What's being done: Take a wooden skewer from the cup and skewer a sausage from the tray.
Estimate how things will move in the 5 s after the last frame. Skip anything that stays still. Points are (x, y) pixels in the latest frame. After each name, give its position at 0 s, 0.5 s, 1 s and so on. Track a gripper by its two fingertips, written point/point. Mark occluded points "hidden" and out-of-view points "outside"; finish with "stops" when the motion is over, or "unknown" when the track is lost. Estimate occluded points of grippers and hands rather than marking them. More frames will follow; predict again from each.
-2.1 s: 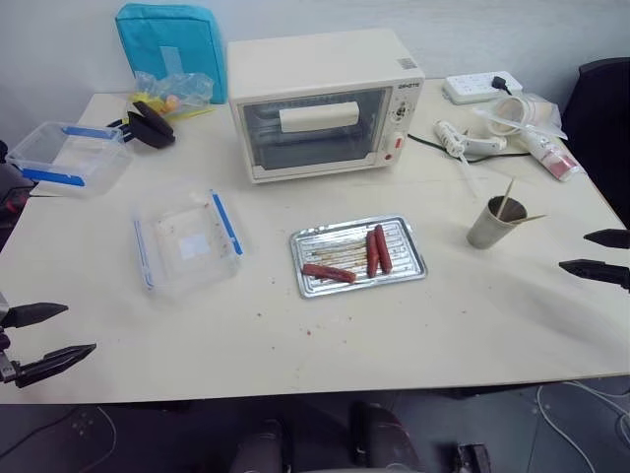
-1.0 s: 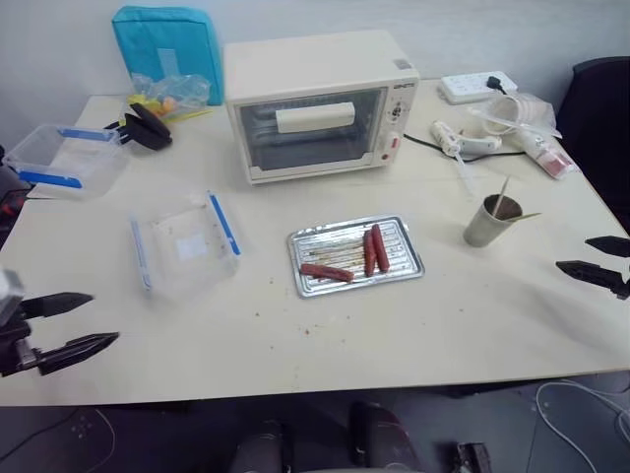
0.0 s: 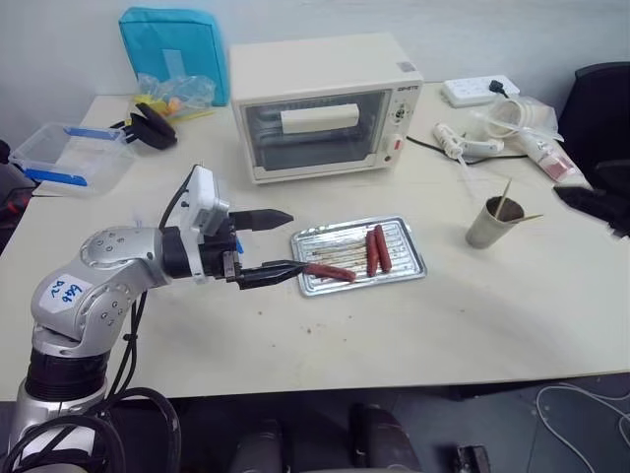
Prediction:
wooden skewer: (498, 209) (510, 212) (514, 213) (513, 208) (523, 186) (501, 154) (395, 169) (324, 184) (312, 185) (322, 199) (314, 191)
left gripper: (294, 218)/(309, 264) (311, 219)/(328, 267) (317, 210)/(334, 260) (320, 204)/(337, 256) (317, 200)/(334, 252) (310, 189)/(331, 237) (298, 172)/(330, 214) (295, 166)/(332, 202) (306, 173)/(336, 204) (313, 177)/(329, 195) (313, 188)/(331, 205)
right gripper: (595, 166)/(553, 188) (508, 154)/(498, 161) (507, 176)/(501, 182) (514, 181)/(509, 185) (533, 145)/(528, 149) (517, 108)/(513, 112) (419, 126)/(416, 132) (348, 146)/(351, 154) (341, 148)/(344, 157) (348, 163)/(351, 172) (340, 152)/(344, 162)

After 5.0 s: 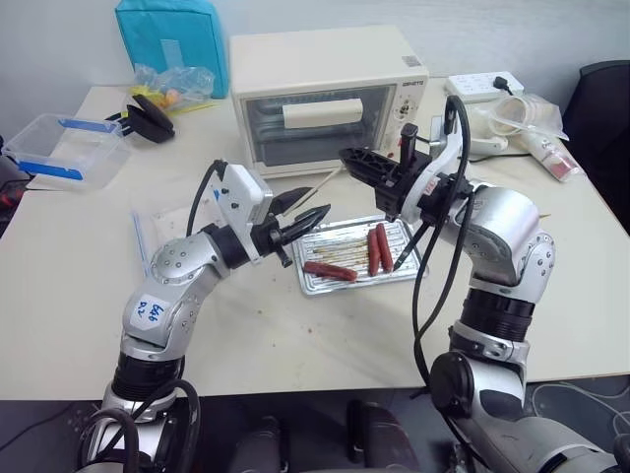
wooden skewer: (314, 191) (314, 191) (316, 188) (306, 166) (288, 196) (290, 217) (293, 233) (300, 228) (267, 245) (282, 267) (293, 270)
red sausage: (384, 247) (384, 247) (384, 247) (385, 247) (388, 248) (391, 248) (393, 248) (389, 247) (388, 239) (375, 268) (359, 276)
left gripper: (313, 188)/(331, 205) (315, 183)/(329, 200) (318, 185)/(324, 190) (289, 179)/(294, 184) (272, 205)/(277, 211) (273, 223)/(279, 230) (275, 237)/(281, 245) (278, 233)/(283, 240) (240, 247)/(245, 255) (254, 264)/(258, 273) (264, 267)/(268, 276)
right gripper: (340, 152)/(344, 162) (340, 152)/(344, 162) (341, 150)/(345, 160) (363, 181)/(360, 185) (385, 218)/(378, 225) (395, 235)/(383, 245) (402, 248)/(388, 261) (397, 247)/(388, 256) (401, 237)/(396, 249) (388, 260)/(386, 277) (373, 266)/(371, 284)

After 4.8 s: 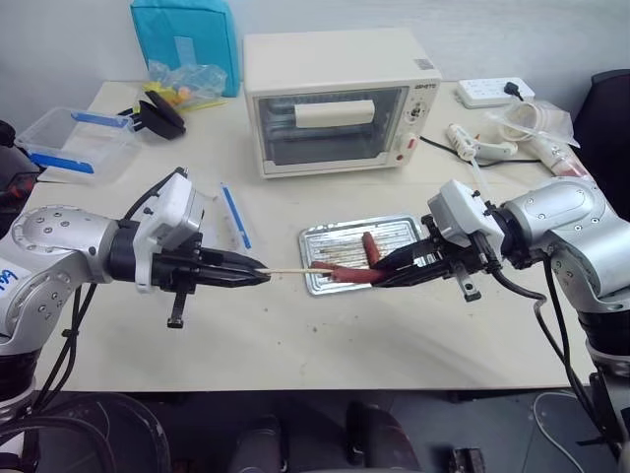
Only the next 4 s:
wooden skewer: (294, 271) (290, 269) (290, 270) (296, 265) (306, 265) (288, 245) (192, 207) (189, 232) (195, 236)
red sausage: (359, 276) (358, 275) (355, 271) (349, 266) (341, 266) (318, 236) (202, 183) (195, 211) (202, 218)
left gripper: (267, 267)/(271, 277) (261, 266)/(264, 275) (260, 266)/(263, 275) (268, 261)/(271, 271) (282, 261)/(285, 270) (262, 246)/(267, 255) (183, 225)/(190, 226) (167, 232)/(184, 231) (154, 233)/(186, 231)
right gripper: (373, 266)/(371, 285) (372, 266)/(370, 284) (369, 262)/(367, 280) (361, 258)/(359, 276) (352, 257)/(351, 274) (336, 234)/(344, 261) (357, 181)/(356, 208) (353, 181)/(352, 208) (350, 179)/(349, 207)

